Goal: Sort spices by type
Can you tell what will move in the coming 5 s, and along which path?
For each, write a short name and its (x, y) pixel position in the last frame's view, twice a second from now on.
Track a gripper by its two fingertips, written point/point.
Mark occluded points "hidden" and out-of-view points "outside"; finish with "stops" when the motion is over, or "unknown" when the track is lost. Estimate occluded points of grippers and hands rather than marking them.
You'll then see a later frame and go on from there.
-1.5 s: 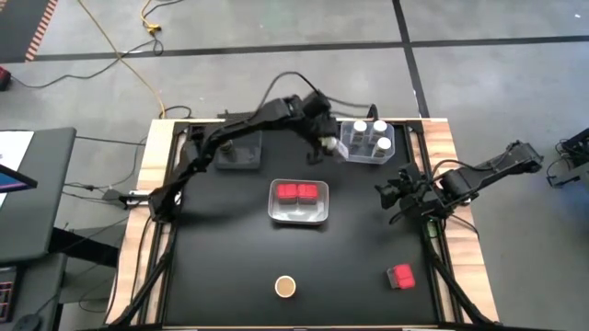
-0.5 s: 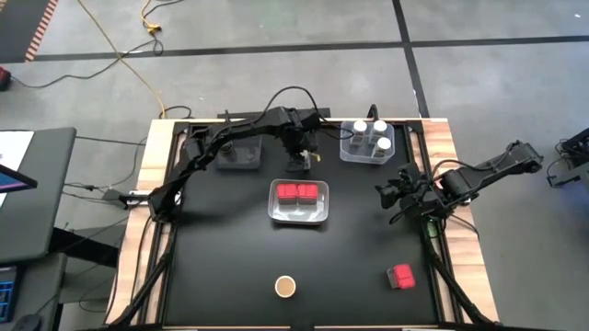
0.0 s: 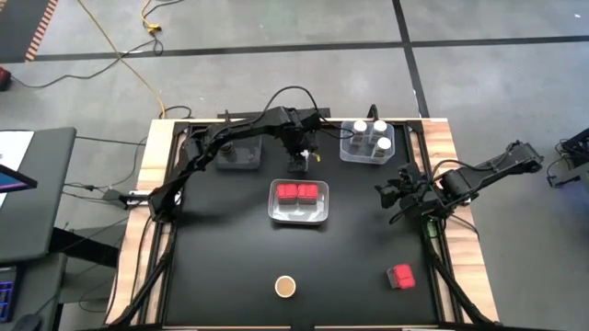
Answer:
robot's left gripper: (303, 153)/(303, 164) (302, 151)/(302, 164) (300, 144)/(302, 160) (276, 141)/(282, 157) (291, 174)/(292, 191) (257, 167)/(259, 185) (248, 166)/(250, 185) stops
robot's right gripper: (375, 186)/(388, 181) (375, 186)/(388, 181) (375, 186)/(388, 181) (371, 190)/(382, 177) (360, 186)/(369, 171) (319, 162)/(326, 146) (299, 153)/(302, 137) (299, 157)/(300, 141) (301, 161)/(301, 146) (299, 169)/(300, 154) (300, 165)/(300, 155)

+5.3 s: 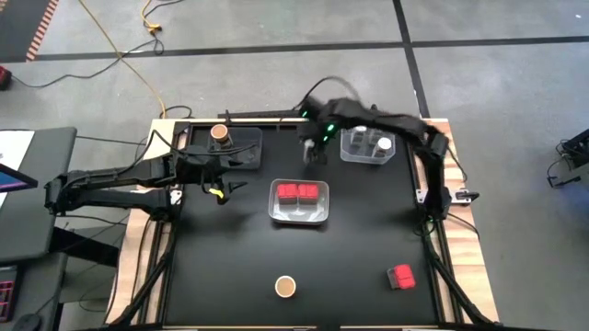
white-capped spice jar: (309, 151) (343, 139) (357, 136) (358, 143) stops
robot's left gripper: (244, 164)/(248, 182) (244, 164)/(248, 182) (244, 164)/(248, 182) (243, 162)/(248, 180) (243, 162)/(248, 180) (243, 162)/(248, 180) (243, 162)/(248, 180) (243, 163)/(248, 180) (246, 161)/(252, 178) (275, 205)/(279, 225) (291, 253)/(293, 276)
robot's right gripper: (308, 155)/(309, 145) (346, 134)/(349, 125) (357, 142)/(361, 133) (358, 151)/(361, 141) (356, 151)/(358, 142) (356, 153)/(359, 141) (358, 147)/(363, 135) (369, 135)/(379, 124) (367, 172)/(378, 161) (363, 217)/(371, 203) (363, 236)/(371, 221)

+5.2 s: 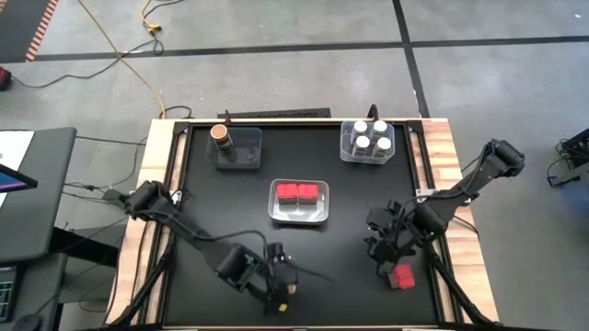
tan-lidded spice jar: (285, 286) (285, 286) (285, 286) (285, 285) (285, 284) (285, 283) (287, 249) (264, 184) (250, 154) (246, 145) (247, 143)
robot's left gripper: (292, 271)/(293, 294) (290, 278)/(291, 301) (286, 280)/(288, 302) (286, 278)/(287, 300) (285, 278)/(286, 299) (285, 278)/(286, 297) (291, 248)/(292, 268) (264, 174)/(269, 192) (247, 138)/(251, 153) (245, 133)/(249, 147) (247, 134)/(250, 147)
robot's right gripper: (365, 241)/(373, 225) (366, 243)/(374, 227) (366, 242)/(373, 226) (365, 242)/(373, 226) (365, 242)/(373, 226) (365, 242)/(373, 226) (364, 243)/(372, 227) (359, 237)/(368, 222) (353, 221)/(364, 209) (350, 208)/(363, 198) (349, 203)/(363, 194)

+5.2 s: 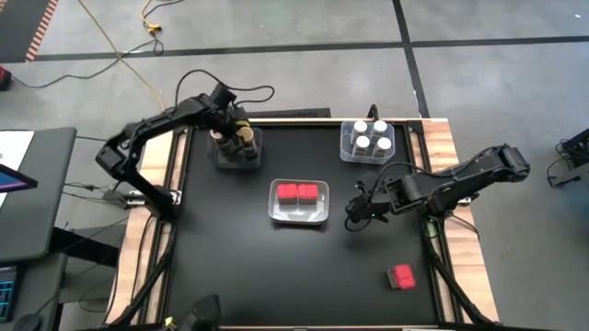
robot's left gripper: (247, 132)/(250, 144) (246, 130)/(249, 141) (247, 130)/(251, 141) (246, 130)/(252, 140) (240, 132)/(246, 145) (240, 129)/(247, 143) (234, 130)/(242, 144) (221, 125)/(232, 138) (222, 128)/(235, 141) (245, 164)/(257, 183) (258, 202)/(270, 221)
robot's right gripper: (349, 203)/(363, 194) (349, 200)/(363, 192) (349, 200)/(363, 192) (349, 200)/(362, 192) (347, 201)/(360, 192) (346, 201)/(360, 192) (346, 201)/(360, 192) (346, 201)/(359, 192) (357, 205)/(371, 198) (380, 243)/(394, 237) (400, 272)/(416, 266)

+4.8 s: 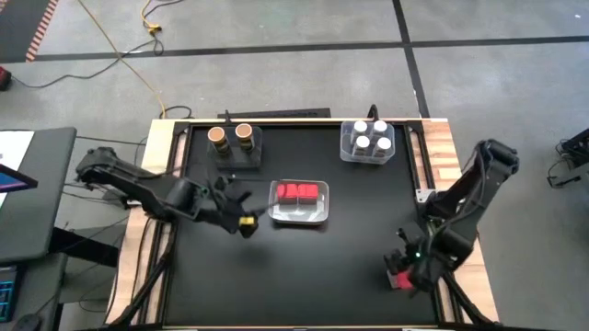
red-lidded spice container: (400, 277) (400, 277) (398, 274) (386, 259) (375, 244) (355, 224) (311, 209) (301, 208) stops
robot's left gripper: (253, 190)/(265, 209) (264, 211)/(276, 230) (265, 211)/(277, 230) (265, 211)/(276, 230) (263, 208)/(270, 231) (263, 213)/(268, 236) (258, 212)/(259, 236) (254, 210)/(254, 234) stops
robot's right gripper: (394, 261)/(410, 256) (397, 279)/(413, 274) (396, 280)/(412, 274) (398, 277)/(412, 271) (391, 270)/(403, 262) (359, 231)/(366, 218) (312, 211)/(314, 196) (304, 214)/(303, 200) (301, 216)/(301, 203) stops

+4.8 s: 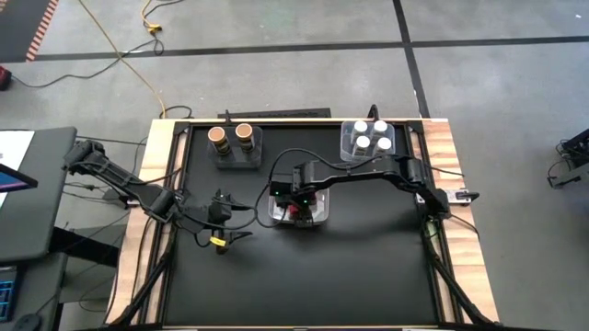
robot's left gripper: (251, 211)/(252, 234) (251, 211)/(252, 234) (251, 211)/(252, 234) (251, 211)/(252, 234) (251, 210)/(252, 233) (246, 199)/(245, 222) (236, 187)/(235, 208) stops
robot's right gripper: (299, 218)/(298, 203) (299, 218)/(299, 203) (299, 218)/(298, 203) (299, 220)/(298, 200) (301, 207)/(301, 184) (338, 212)/(345, 190) (361, 218)/(369, 200) (371, 217)/(379, 197) (356, 216)/(362, 198) (358, 212)/(359, 192) (372, 212)/(368, 190)

